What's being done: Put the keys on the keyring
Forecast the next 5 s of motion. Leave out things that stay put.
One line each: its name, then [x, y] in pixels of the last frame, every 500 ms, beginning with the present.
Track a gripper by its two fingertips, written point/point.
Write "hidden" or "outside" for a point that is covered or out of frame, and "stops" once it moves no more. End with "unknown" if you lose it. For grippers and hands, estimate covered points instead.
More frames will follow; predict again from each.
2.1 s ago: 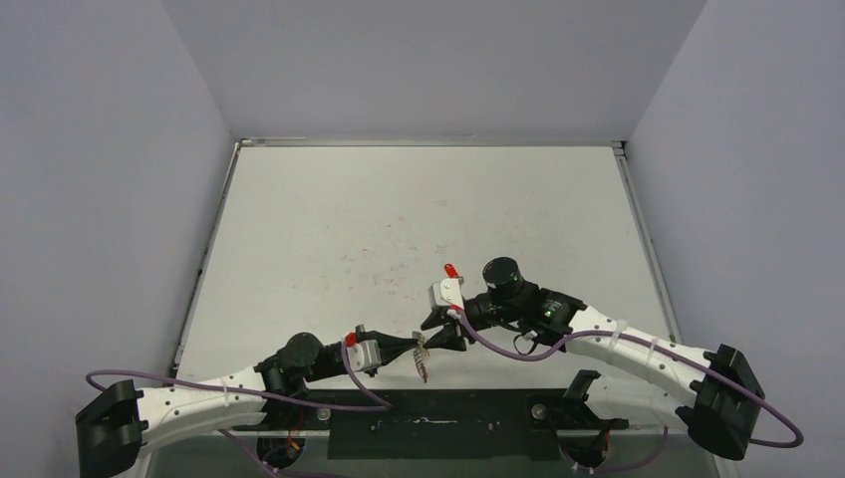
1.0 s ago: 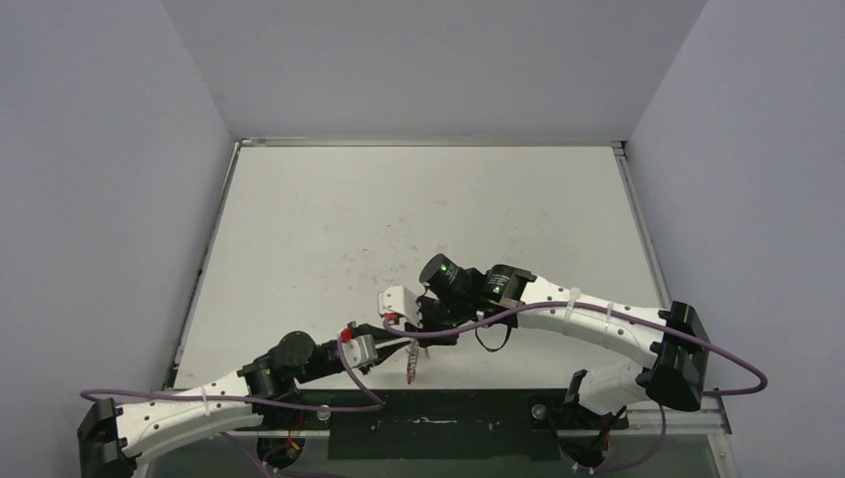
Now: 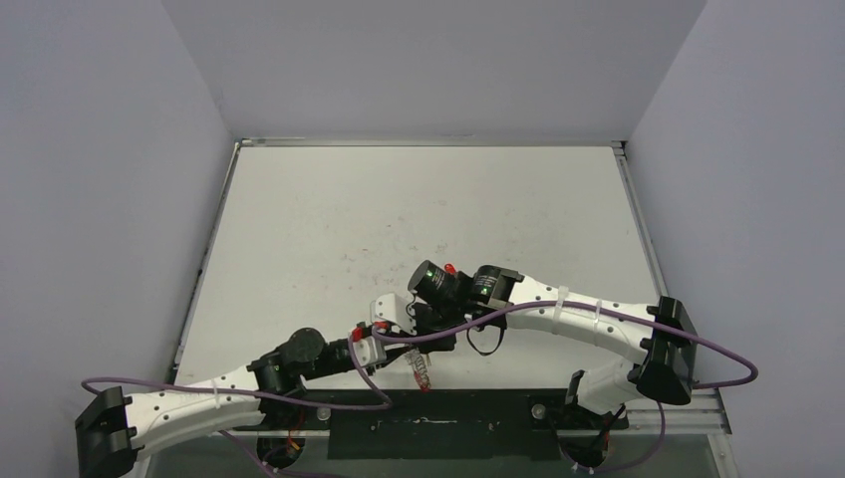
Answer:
key with yellow tag: [426, 357] [426, 355] [426, 354] [426, 354] [424, 352] [421, 346] [419, 341] [420, 341] [419, 343] stops
robot's right gripper: [421, 350]/[421, 350] [420, 347]/[420, 347] [420, 347]/[420, 347] [420, 347]/[420, 347] [420, 352]/[419, 334] [428, 340]/[426, 324] [422, 345]/[420, 332] [422, 341]/[422, 340] [424, 345]/[424, 344] [418, 349]/[418, 348] [425, 347]/[425, 333]

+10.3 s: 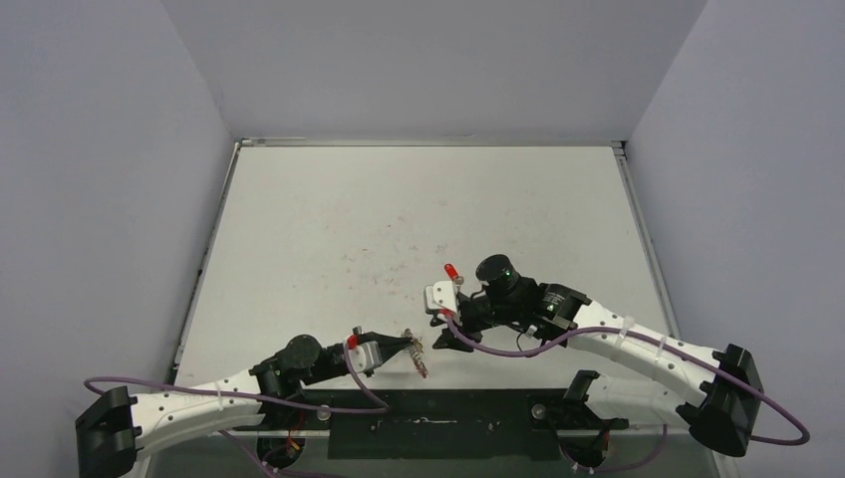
robot's right gripper: [432, 344]/[430, 328] [417, 340]/[415, 327] [416, 344]/[415, 335] [416, 342]/[415, 342] [420, 338]/[420, 338] [417, 343]/[417, 342] [414, 341]/[414, 341] stops

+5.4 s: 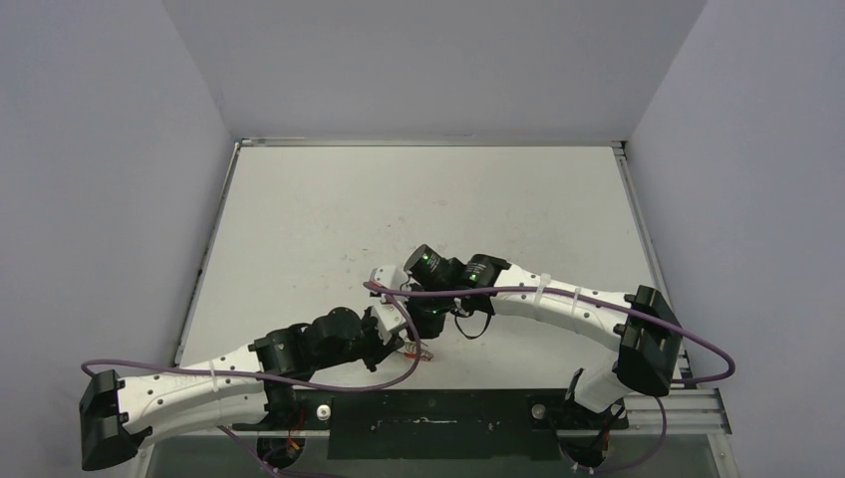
robot's left gripper: [404, 342]/[404, 342] [407, 334]/[409, 338] [410, 336]/[410, 337] [409, 337]/[409, 337] [403, 338]/[403, 338] [404, 338]/[406, 341] [411, 326]/[414, 331] [412, 328]/[412, 328] [409, 330]/[409, 330] [405, 331]/[405, 331] [402, 334]/[402, 334]

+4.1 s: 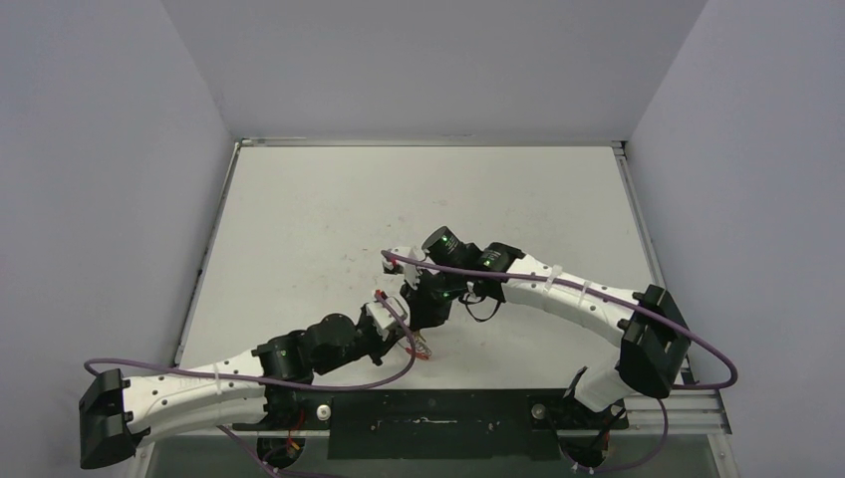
metal keyring with red grip: [413, 343] [406, 347] [395, 348] [388, 351] [403, 354] [408, 353] [410, 353] [411, 358] [412, 364] [406, 364] [404, 361]
key with yellow tag: [419, 338] [413, 340] [410, 343] [403, 347] [399, 347] [403, 347] stops
robot's left gripper: [409, 330]/[409, 330] [404, 332]/[404, 332] [402, 333]/[402, 333] [401, 336]/[401, 336] [401, 334]/[401, 334] [403, 339]/[403, 339] [403, 339]/[403, 339] [405, 342]/[405, 342] [408, 348]/[408, 348] stops
robot's right gripper: [412, 326]/[412, 326] [409, 328]/[409, 328] [408, 330]/[408, 330] [407, 337]/[408, 336] [412, 333]/[415, 323] [408, 337]/[408, 327] [407, 342]/[407, 342] [414, 347]/[414, 341] stops

